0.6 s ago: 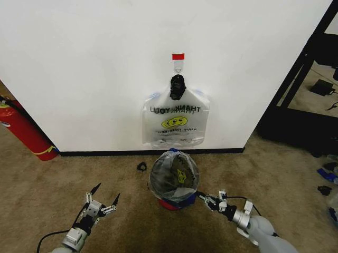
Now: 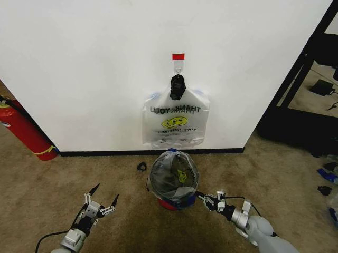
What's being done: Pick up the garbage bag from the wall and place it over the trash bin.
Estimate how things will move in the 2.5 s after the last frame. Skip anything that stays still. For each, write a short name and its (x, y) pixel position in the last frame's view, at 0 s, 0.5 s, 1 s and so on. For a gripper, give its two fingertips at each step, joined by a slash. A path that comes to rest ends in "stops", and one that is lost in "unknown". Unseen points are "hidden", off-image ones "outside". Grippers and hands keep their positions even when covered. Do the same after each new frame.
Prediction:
robot's left gripper: (99, 185)/(117, 194) (92, 174)/(112, 180) (81, 147)/(104, 145) (82, 151)/(106, 151) (87, 154)/(110, 155) (88, 155)/(111, 156)
robot's right gripper: (194, 192)/(194, 192) (217, 196)/(217, 205) (238, 153)/(218, 160) (246, 155)/(225, 157) (245, 157)/(225, 159) (235, 154)/(217, 157)

